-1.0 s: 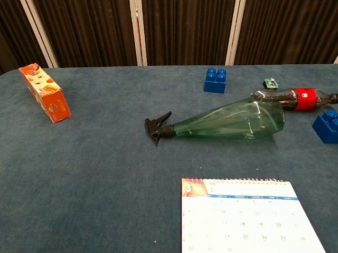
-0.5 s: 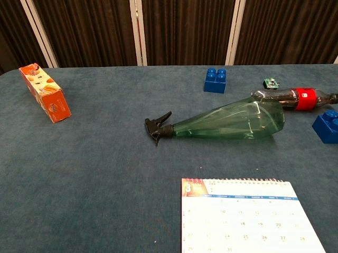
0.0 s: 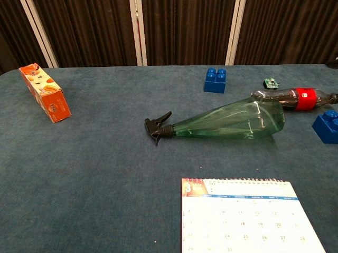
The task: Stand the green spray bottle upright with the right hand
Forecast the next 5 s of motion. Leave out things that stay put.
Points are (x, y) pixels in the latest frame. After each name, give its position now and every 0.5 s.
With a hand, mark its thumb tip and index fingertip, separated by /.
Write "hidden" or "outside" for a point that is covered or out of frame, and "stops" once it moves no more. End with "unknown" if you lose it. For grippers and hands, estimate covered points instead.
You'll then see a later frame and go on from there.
green spray bottle: (227, 122) (227, 122) (227, 122) (227, 122) (228, 122) (226, 118) (215, 103) (206, 77) (235, 37) (259, 50) (245, 87)
right robot hand: (337, 145)/(326, 64) (275, 153)/(245, 86) (236, 151)/(214, 106) (222, 146)/(198, 106) (212, 145)/(190, 111) (204, 138)/(188, 110) (194, 123)/(178, 90) (185, 96)/(171, 54) (207, 38)/(219, 3) (253, 24)/(269, 0) (231, 83)/(235, 60)

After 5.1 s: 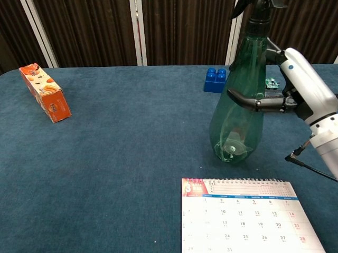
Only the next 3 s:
green spray bottle: (243, 92) (244, 99) (248, 98) (251, 97) stops
right robot hand: (228, 91)/(230, 68) (228, 100)/(230, 77) (233, 101)/(236, 79) (242, 104)/(249, 66) (252, 109)/(269, 40) outside outside

